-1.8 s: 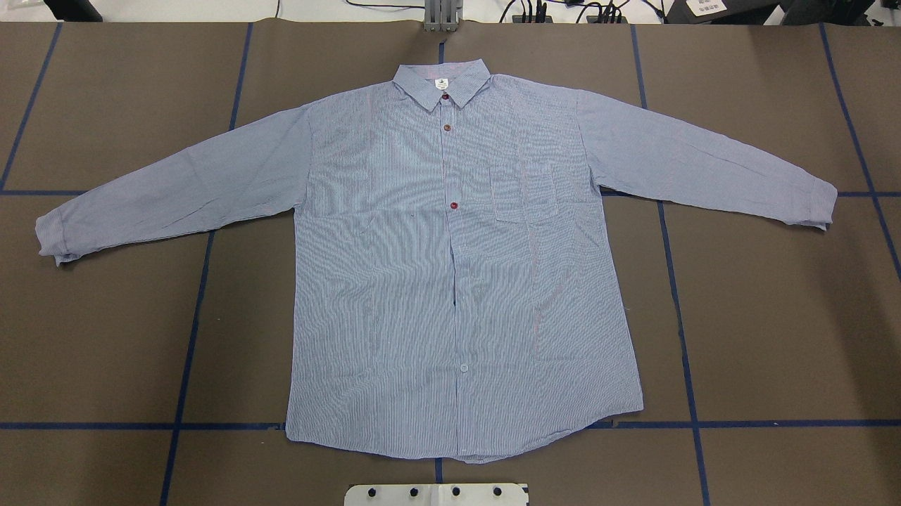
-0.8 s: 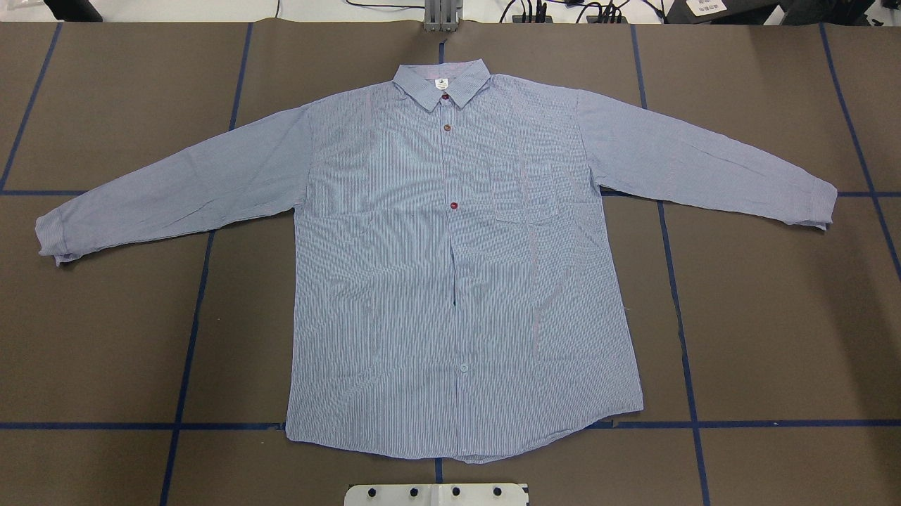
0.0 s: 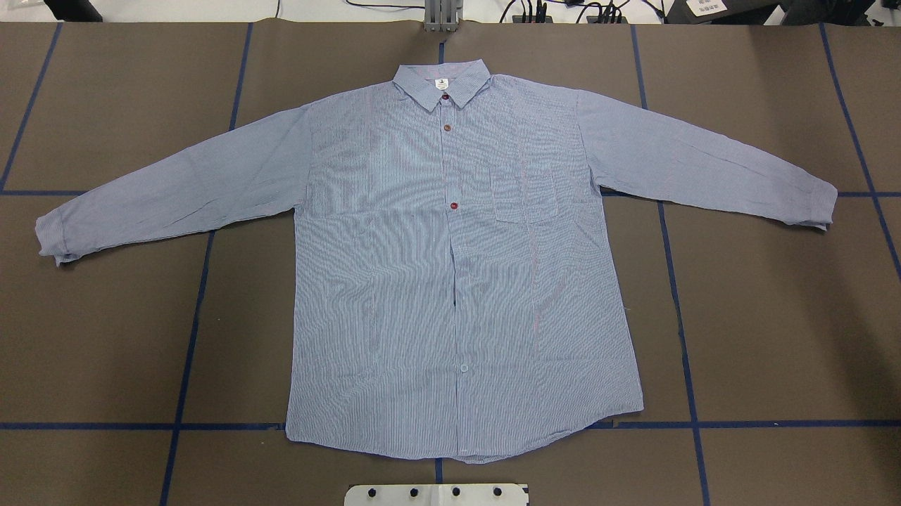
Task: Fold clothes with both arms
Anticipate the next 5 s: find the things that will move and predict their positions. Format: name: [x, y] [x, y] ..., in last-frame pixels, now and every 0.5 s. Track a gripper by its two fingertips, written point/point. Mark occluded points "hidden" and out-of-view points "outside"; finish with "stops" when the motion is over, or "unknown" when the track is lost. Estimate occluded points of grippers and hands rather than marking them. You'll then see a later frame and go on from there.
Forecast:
robot's right gripper: outside [871, 225]/outside [841, 228]/[884, 206] [817, 224]/[856, 203] [813, 229]/[851, 208] [807, 221]/[843, 200] [810, 222]/[846, 203] [814, 225]/[849, 207] [811, 226]/[847, 211] [812, 226]/[845, 212] [811, 223]/[839, 211]

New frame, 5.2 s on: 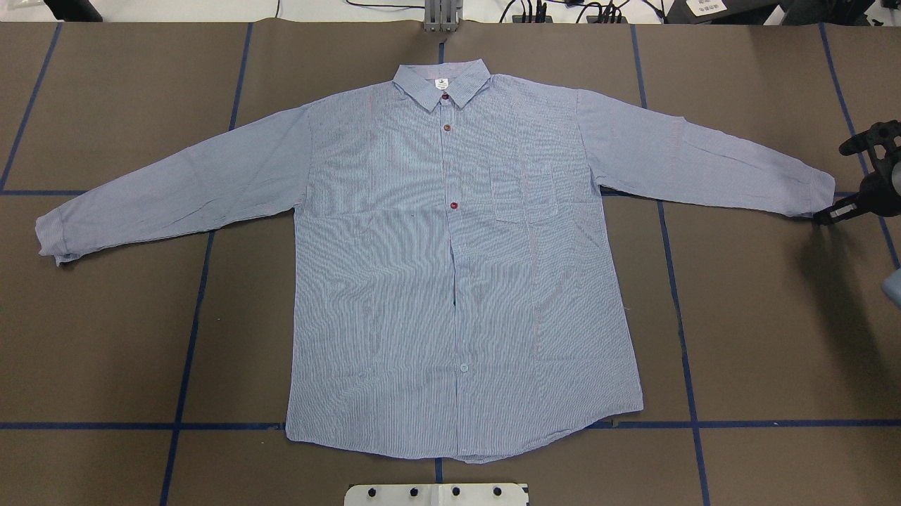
blue striped shirt: [450, 246] [450, 246] [449, 245] [438, 247] [427, 251] [422, 254] stops
robot's right gripper: [815, 220]/[831, 213] [829, 212]/[830, 212] [823, 175]/[824, 175] [751, 113]/[752, 113] [622, 91]/[623, 91] [526, 78]/[527, 78] [458, 111]/[460, 111] [388, 129]/[426, 124] [397, 125]/[452, 120] [418, 135]/[468, 138] [419, 162]/[463, 168]

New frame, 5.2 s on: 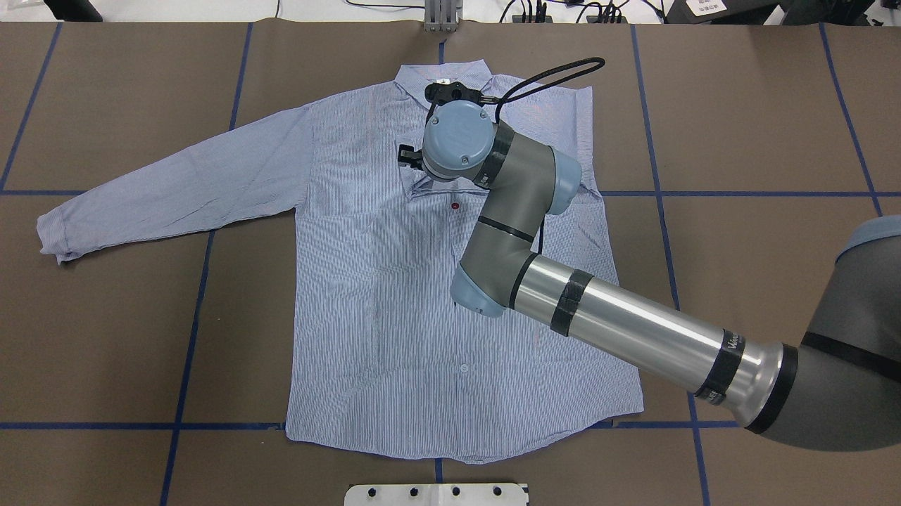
robot's right gripper: [417, 164]/[458, 170] [402, 166]/[438, 172] [371, 158]/[400, 164] [318, 146]/[347, 153] [326, 141]/[362, 149] [388, 139]/[421, 144] [414, 147]/[445, 151] [413, 166]/[441, 170] [411, 170]/[425, 173] [402, 168]/[404, 168] [379, 171]/[383, 172]

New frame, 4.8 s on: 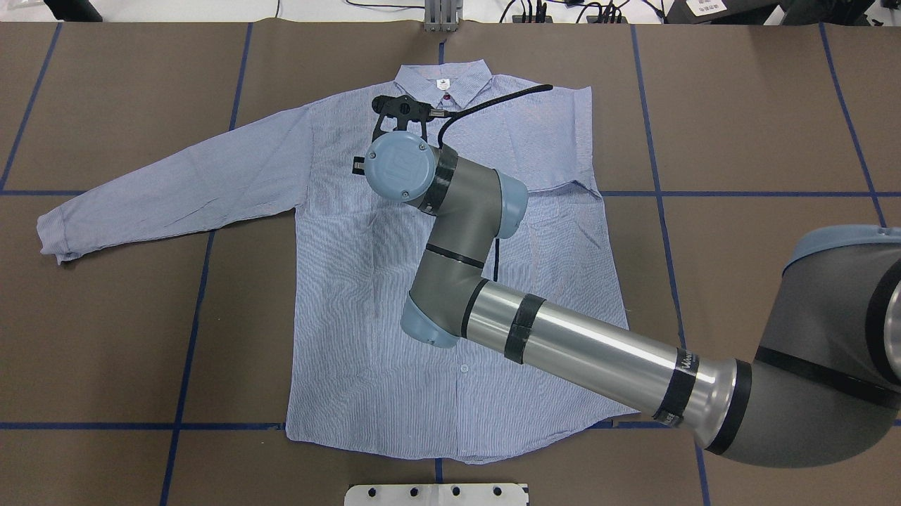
robot's left gripper: outside outside outside outside outside outside outside outside/[15, 196] [7, 218]/[51, 217] [19, 235]/[60, 231] [27, 244]/[68, 239]
robot's right gripper: [390, 172]/[393, 172] [364, 169]/[376, 171] [353, 167]/[369, 169] [357, 148]/[382, 150] [421, 114]/[477, 115] [612, 104]/[673, 93] [825, 136]/[882, 113] outside outside stops

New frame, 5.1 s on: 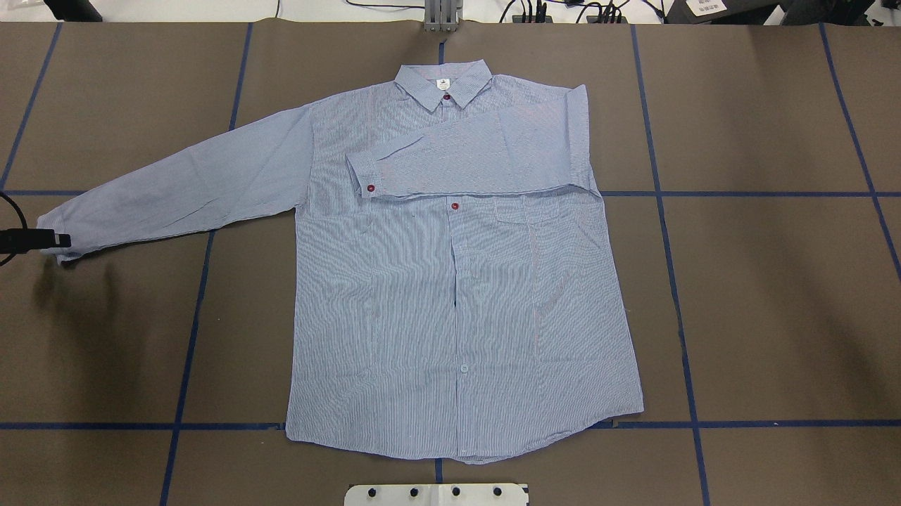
blue striped shirt: [418, 256] [418, 256] [418, 256] [418, 256] [418, 256] [419, 256] [425, 257] [442, 260] [454, 266] stops
robot's left gripper: [28, 246]/[69, 241] [38, 254]/[77, 250] [49, 255]/[75, 252] [53, 256]/[68, 255] [60, 255]/[60, 255] [85, 246]/[86, 246] [155, 193]/[155, 193] [270, 141]/[270, 140] [381, 127]/[382, 127] [440, 109]/[440, 109] [475, 126]/[478, 125]

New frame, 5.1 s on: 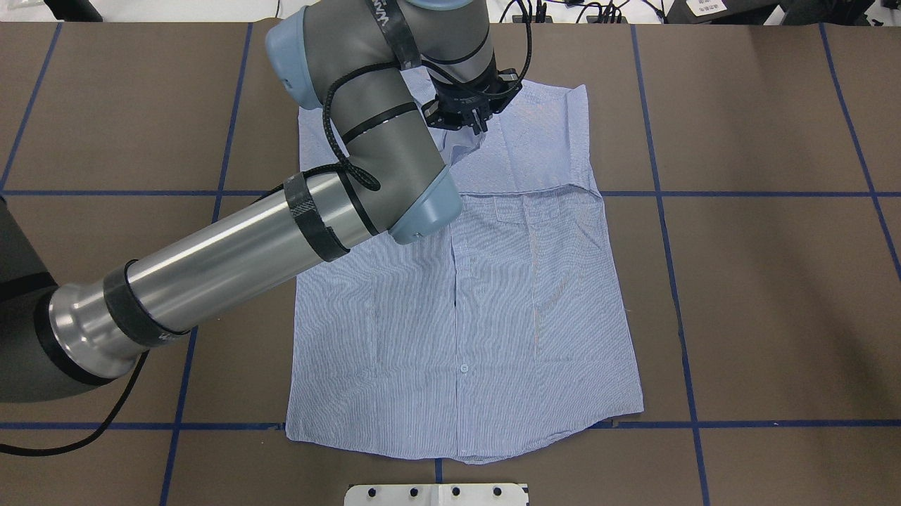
robot's left gripper: [479, 128]/[481, 127] [505, 145]/[536, 129] [501, 158]/[558, 134] [386, 207]/[446, 194] [285, 268]/[345, 261] [240, 322]/[297, 317] [254, 364]/[308, 357] [280, 382]/[329, 373] [288, 393]/[323, 387] [286, 407]/[320, 402] [284, 412]/[316, 407]
robot's right gripper: outside outside [899, 172]/outside [788, 189]/[842, 185] [695, 257]/[752, 260] [658, 313]/[717, 319] [649, 324]/[709, 329] stops

